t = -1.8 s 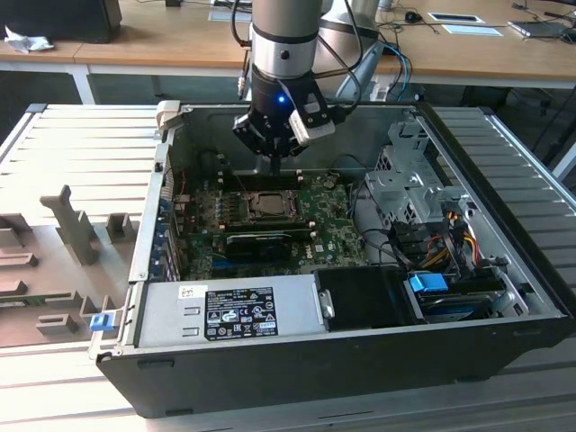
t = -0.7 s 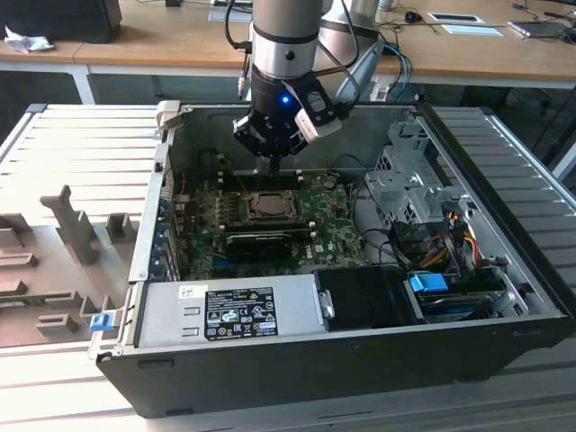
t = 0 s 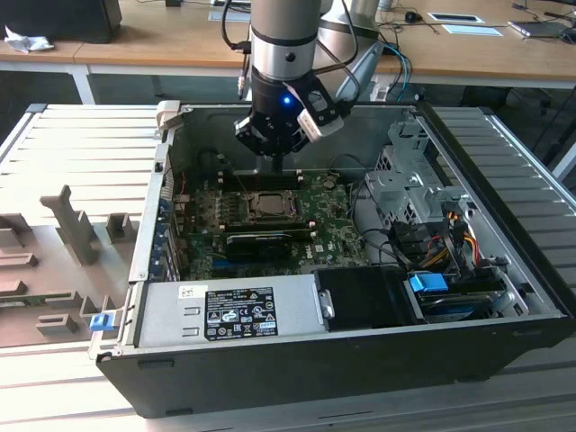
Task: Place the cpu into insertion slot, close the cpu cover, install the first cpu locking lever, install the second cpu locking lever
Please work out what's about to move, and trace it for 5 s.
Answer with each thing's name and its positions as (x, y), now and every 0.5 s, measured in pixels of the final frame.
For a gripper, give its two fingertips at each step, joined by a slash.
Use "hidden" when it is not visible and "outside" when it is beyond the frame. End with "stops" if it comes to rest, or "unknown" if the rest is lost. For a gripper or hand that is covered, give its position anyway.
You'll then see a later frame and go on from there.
gripper: (276, 175)/(276, 175) (274, 175)/(274, 175) (273, 176)/(273, 176) (268, 176)/(268, 176) (266, 176)/(266, 176) (264, 176)/(264, 176) (261, 177)/(261, 177) (249, 179)/(249, 179) (233, 181)/(232, 181) (225, 183)/(225, 183) (223, 179)/(222, 180)

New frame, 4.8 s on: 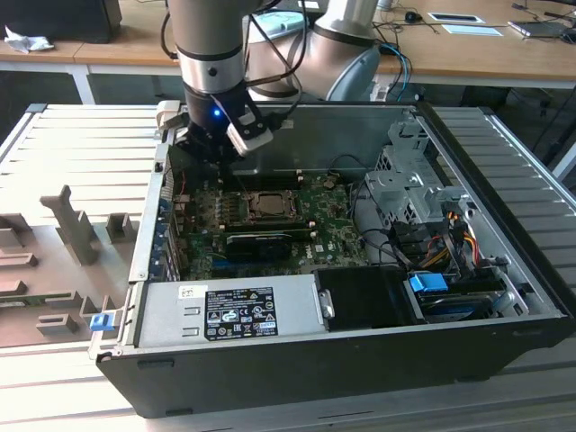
metal cpu locking lever: (238, 179) (238, 179) (243, 178) (252, 177) (256, 179) (259, 181) (263, 183) (266, 185) stops
gripper: (224, 182)/(223, 182) (222, 178)/(222, 178) (231, 175)/(230, 175) (249, 175)/(248, 175) (258, 175)/(257, 175) (264, 181)/(264, 181) (265, 184)/(265, 184) (267, 185)/(266, 185) (272, 184)/(272, 185) stops

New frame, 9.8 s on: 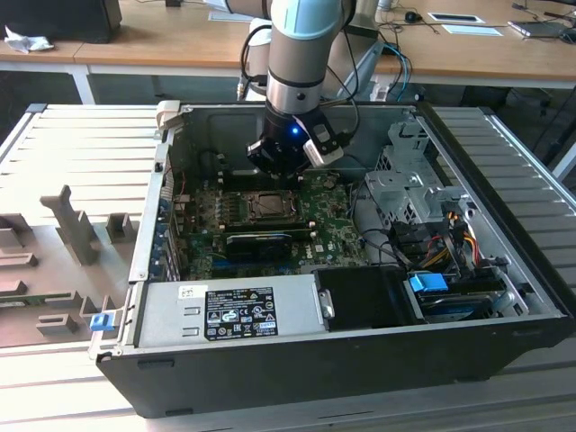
gripper: (281, 191)/(280, 191) (281, 193)/(281, 193) (281, 189)/(281, 189) (282, 181)/(281, 181) (283, 189)/(282, 189) (284, 198)/(284, 198) (285, 199)/(284, 199) (285, 205)/(285, 205) (286, 211)/(285, 211) (279, 214)/(279, 214) (267, 216)/(266, 216)

